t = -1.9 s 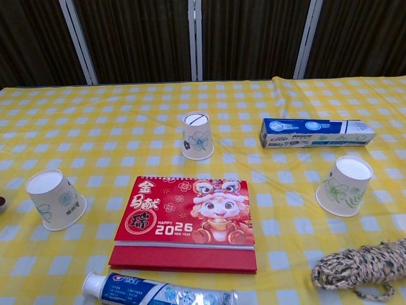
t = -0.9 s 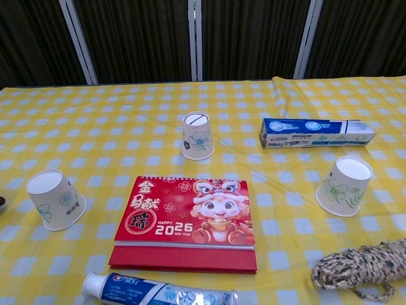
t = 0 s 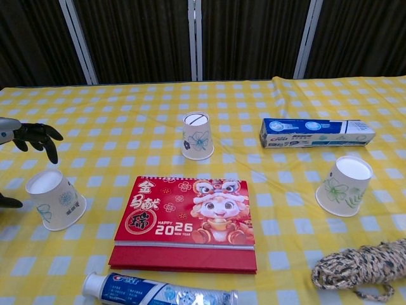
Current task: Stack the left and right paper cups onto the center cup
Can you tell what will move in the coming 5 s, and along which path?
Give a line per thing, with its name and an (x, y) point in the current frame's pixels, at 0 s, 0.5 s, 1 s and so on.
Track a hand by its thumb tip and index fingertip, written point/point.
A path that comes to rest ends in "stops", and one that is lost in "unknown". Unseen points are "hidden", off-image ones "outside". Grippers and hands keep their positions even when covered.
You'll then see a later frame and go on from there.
paper cup with blue flowers: (57, 200) (57, 199) (67, 150) (135, 95) (191, 92) (194, 101) (197, 125) (197, 129) stops
left robot hand: (21, 205)/(55, 162) (41, 201)/(65, 173) (52, 151)/(72, 124) (125, 94)/(138, 67) (183, 90)/(194, 65) (186, 100)/(198, 74) (185, 118)/(208, 70) (88, 121)/(114, 57) outside outside outside
right robot hand: outside outside outside outside outside outside outside outside outside (400, 173)/(367, 127) (370, 190)/(341, 148)

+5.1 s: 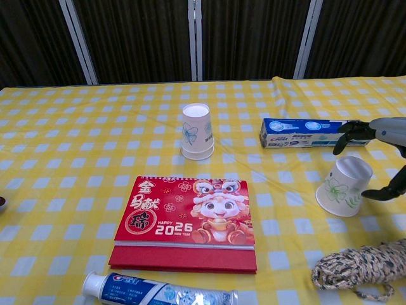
paper cup with green leaves: (343, 186) (345, 191) (330, 138) (271, 99) (228, 90) (204, 94) (199, 112) (199, 112) (199, 112) (197, 121) (197, 127)
right robot hand: (363, 194)/(335, 153) (361, 193)/(341, 165) (345, 139)/(329, 111) (284, 98)/(275, 70) (239, 89)/(233, 62) (213, 94)/(207, 67) (204, 112)/(192, 59) (223, 95)/(213, 40) (215, 93)/(207, 36) (202, 97)/(194, 40) (204, 88)/(196, 29)

